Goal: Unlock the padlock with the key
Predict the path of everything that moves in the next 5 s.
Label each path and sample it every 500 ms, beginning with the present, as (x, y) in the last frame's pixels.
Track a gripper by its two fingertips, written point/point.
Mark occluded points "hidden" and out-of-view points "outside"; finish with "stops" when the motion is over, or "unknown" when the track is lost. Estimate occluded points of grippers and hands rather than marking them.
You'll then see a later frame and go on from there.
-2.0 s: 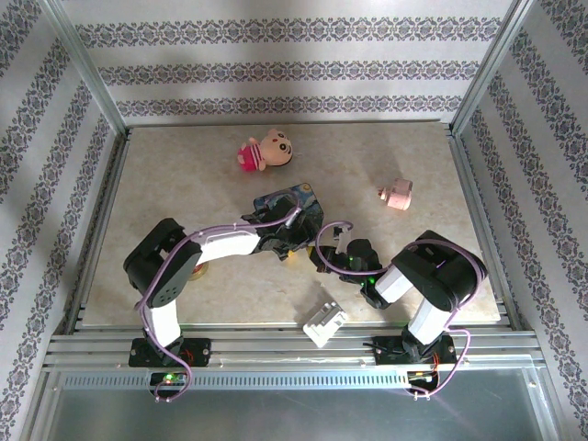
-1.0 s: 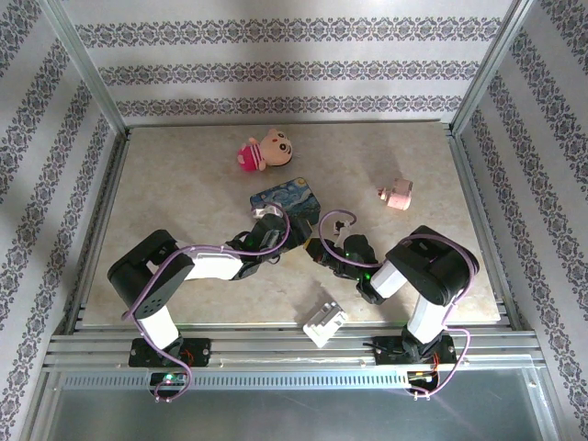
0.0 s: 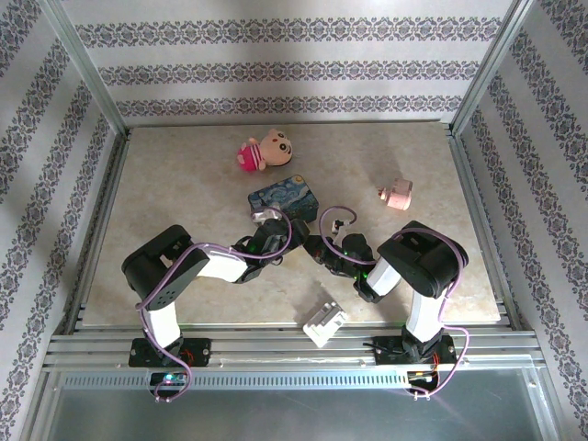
robot's left gripper: (295, 233)/(305, 227) (297, 230)/(299, 229) (295, 233)/(297, 232) (293, 237)/(295, 236) (296, 239)/(298, 238) (297, 240)/(299, 239) (295, 239)/(297, 237) stops
robot's right gripper: (302, 240)/(302, 240) (302, 240)/(303, 242) (307, 236)/(311, 238) (312, 245)/(317, 244) (301, 251)/(309, 248) (295, 254)/(304, 249) (295, 249)/(304, 245) (294, 250)/(303, 244) (293, 247)/(300, 242) (297, 243)/(297, 243) (298, 242)/(298, 242)

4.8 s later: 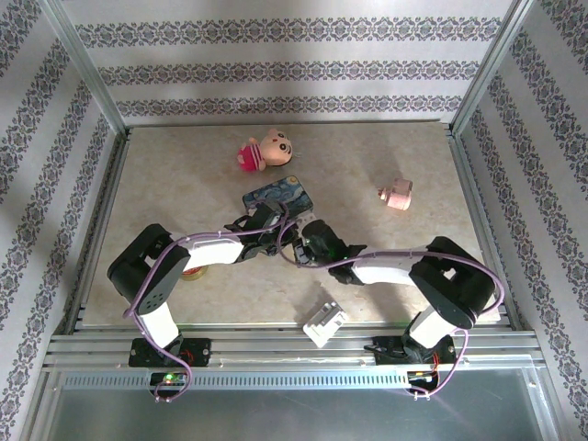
robot's left gripper: (293, 236)/(295, 235) (294, 237)/(296, 236) (294, 241)/(300, 236) (287, 246)/(305, 230) (281, 239)/(304, 222) (268, 226)/(293, 212) (250, 218)/(277, 206) (233, 219)/(262, 208) stops
robot's right gripper: (297, 241)/(297, 241) (298, 242)/(298, 242) (300, 243)/(300, 243) (302, 242)/(302, 242) (306, 238)/(306, 238) (307, 240)/(310, 241) (306, 238)/(318, 241) (297, 237)/(315, 238) (289, 237)/(310, 236) stops

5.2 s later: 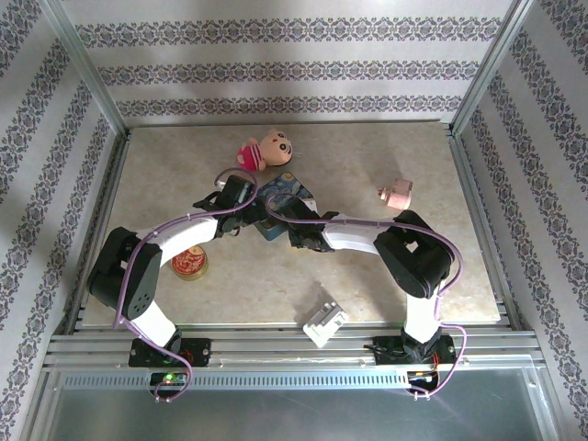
robot's right gripper: (298, 236)/(308, 235) (299, 235)/(306, 235) (299, 234)/(306, 234) (299, 234)/(305, 234) (299, 232)/(305, 234) (298, 231)/(304, 233) (298, 230)/(303, 232) (297, 227)/(302, 230) stops

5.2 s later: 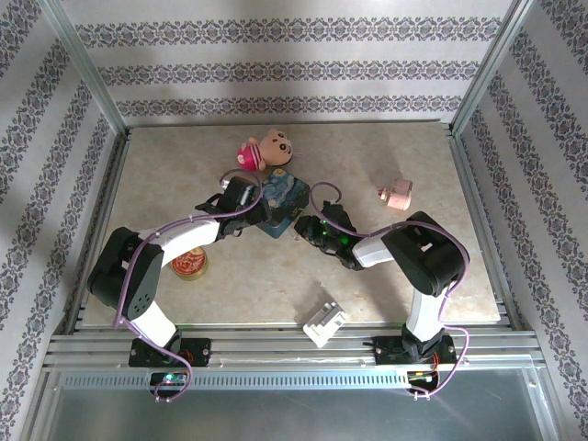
small black padlock: (299, 221) (299, 221) (299, 220) (304, 219) (316, 226) (330, 234) (336, 243) (344, 245) (348, 244) (345, 245) (343, 247)
small silver key: (297, 237) (296, 236) (297, 234) (302, 230) (317, 239) (334, 251) (342, 261) (350, 260) (353, 257) (351, 256) (348, 257)
robot's left gripper: (241, 217)/(263, 211) (241, 217)/(263, 211) (241, 217)/(263, 211) (242, 216)/(262, 211) (237, 215)/(252, 210) (237, 203)/(255, 196) (255, 190)/(270, 183) (242, 187)/(266, 174) (197, 201)/(223, 186) (161, 228)/(191, 212) (145, 236)/(177, 219)
robot's right gripper: (298, 224)/(302, 227) (298, 223)/(302, 226) (298, 221)/(301, 224) (303, 215)/(307, 219) (316, 220)/(320, 223) (326, 233)/(331, 235) (335, 248)/(341, 249) (339, 247)/(345, 248) (353, 251)/(360, 251) (342, 250)/(349, 250) (330, 249)/(351, 248)

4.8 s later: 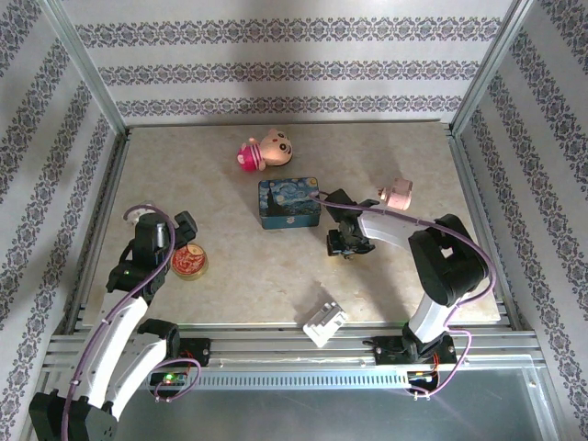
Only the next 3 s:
robot's left gripper: (152, 234)/(183, 218) (139, 237)/(171, 220) (143, 235)/(176, 222) (153, 223)/(187, 217) (167, 215)/(199, 213) (176, 205)/(205, 207) (180, 201)/(208, 205)
robot's right gripper: (335, 251)/(352, 250) (336, 229)/(360, 229) (371, 223)/(406, 227) (393, 222)/(428, 230) (397, 221)/(433, 226) (398, 219)/(432, 224) (384, 208)/(416, 210)

